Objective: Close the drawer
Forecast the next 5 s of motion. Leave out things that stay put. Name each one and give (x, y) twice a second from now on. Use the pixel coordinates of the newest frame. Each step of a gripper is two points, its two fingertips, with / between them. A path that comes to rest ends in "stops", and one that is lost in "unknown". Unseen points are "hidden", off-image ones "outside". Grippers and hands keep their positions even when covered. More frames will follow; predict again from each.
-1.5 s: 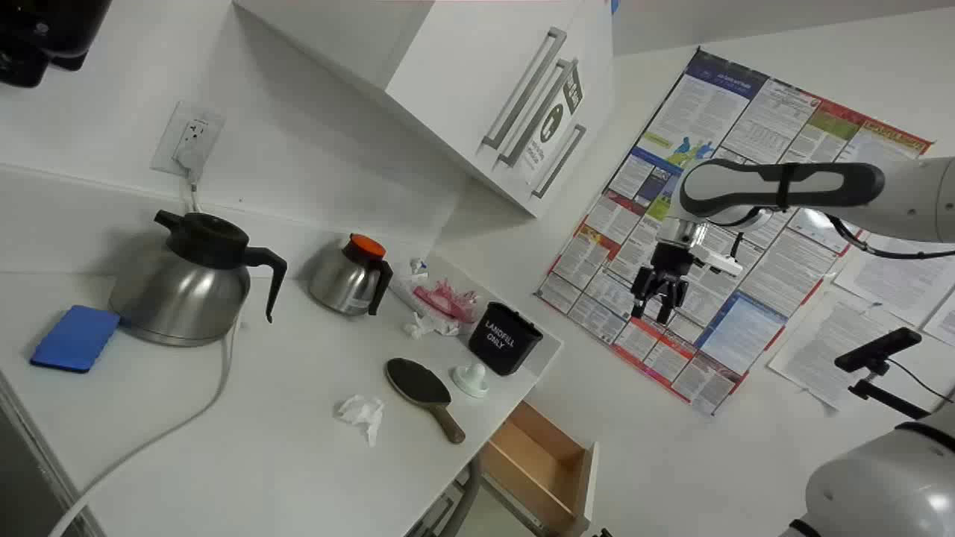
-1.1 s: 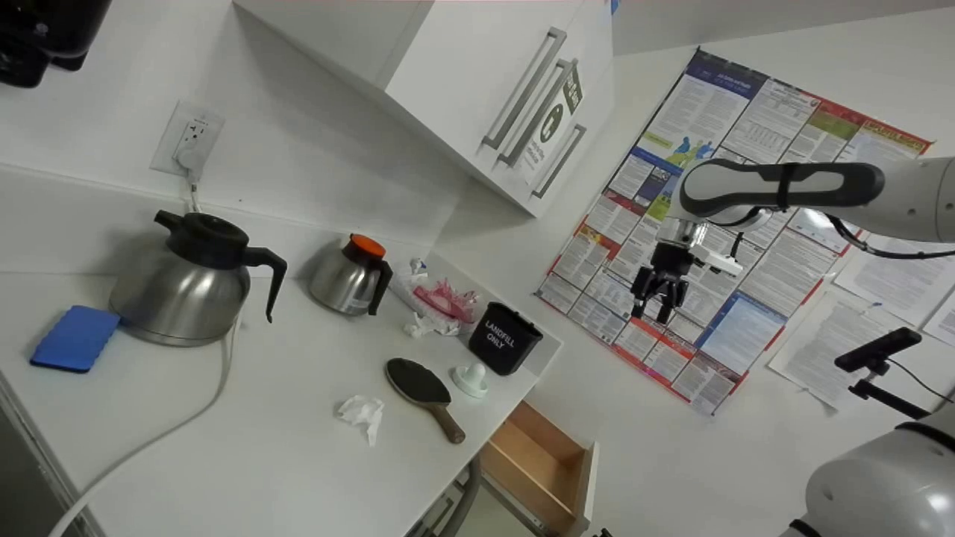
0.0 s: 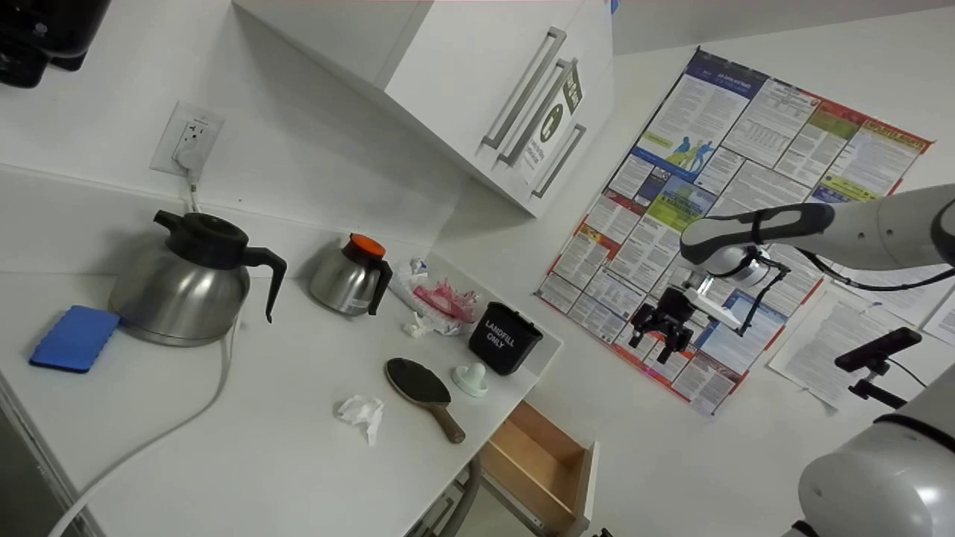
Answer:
wooden drawer with white front: (534, 470) (534, 470) (534, 470) (534, 470) (534, 470) (534, 470) (534, 470) (533, 469) (531, 468) (519, 459) (490, 436)
gripper: (657, 361)/(631, 347) (643, 401)/(616, 386) (646, 421)/(617, 406) (647, 432)/(618, 413) (650, 483)/(621, 455) (632, 505)/(613, 481) (612, 502)/(609, 496) (593, 490)/(593, 490) (591, 490)/(591, 490) (576, 475)/(576, 475) (544, 443)/(544, 442)

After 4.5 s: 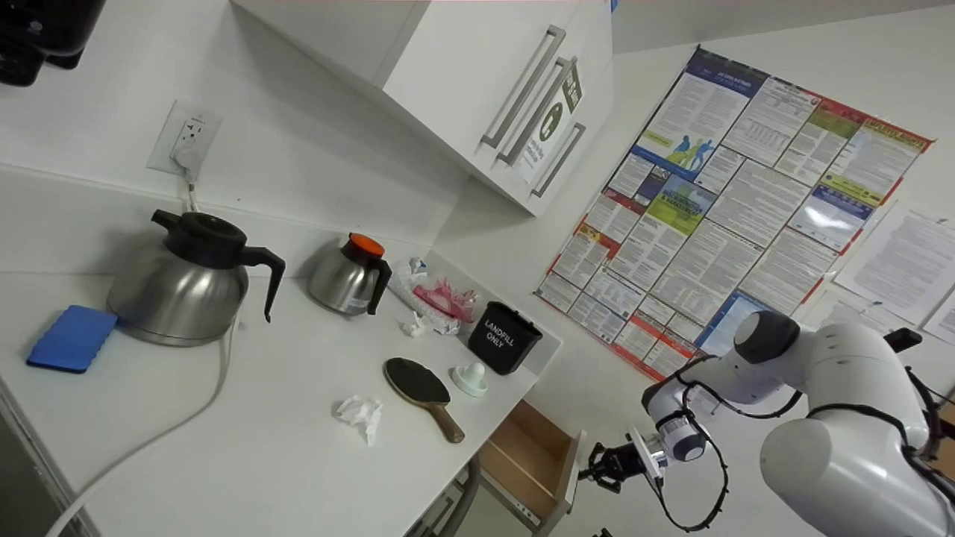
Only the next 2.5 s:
wooden drawer with white front: (521, 461) (492, 437) (471, 421) (460, 412) stops
gripper: (578, 477)/(578, 477) (546, 444)/(546, 444) (518, 422)/(518, 422) (509, 420)/(509, 419) (543, 416)/(543, 416) (563, 412)/(563, 412)

